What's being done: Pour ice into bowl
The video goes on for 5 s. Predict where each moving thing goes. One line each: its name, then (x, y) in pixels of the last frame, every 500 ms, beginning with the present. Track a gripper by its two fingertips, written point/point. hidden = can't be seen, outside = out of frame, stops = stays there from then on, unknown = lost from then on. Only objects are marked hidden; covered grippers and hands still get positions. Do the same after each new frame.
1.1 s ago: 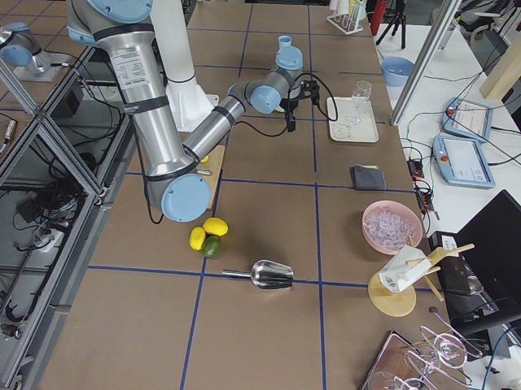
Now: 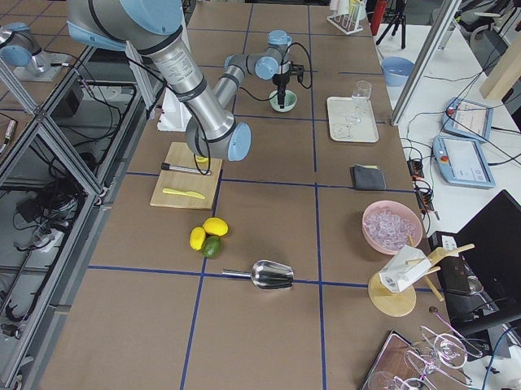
small light green bowl: (282, 101) (282, 101) (282, 101) (282, 101) (285, 102) (289, 105) (294, 109) (289, 144) (283, 182) (279, 204) (279, 207)
robot's right gripper: (283, 97)/(282, 108) (284, 101)/(283, 112) (283, 105)/(282, 112) (283, 109)/(282, 110) (284, 106)/(284, 107) (289, 99)/(289, 100) (297, 119)/(297, 119) (300, 167)/(300, 167) (284, 201)/(285, 202) (283, 220)/(283, 221) (283, 221)/(283, 222)

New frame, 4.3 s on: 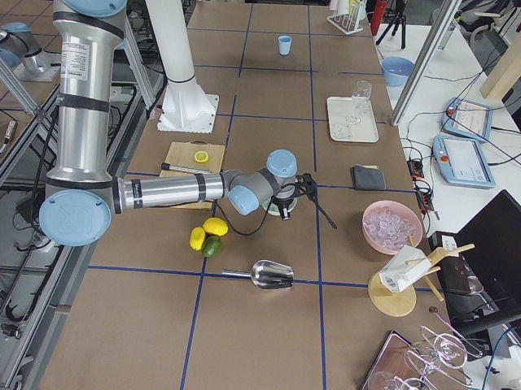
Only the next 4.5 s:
robot's right gripper: (282, 213)/(283, 214) (283, 222)/(283, 223) (282, 215)/(285, 224) (285, 213)/(291, 235) (288, 239)/(294, 264) (286, 247)/(291, 274) (275, 256)/(277, 284) (268, 252)/(269, 280) (266, 253)/(267, 281) (264, 255)/(264, 283)

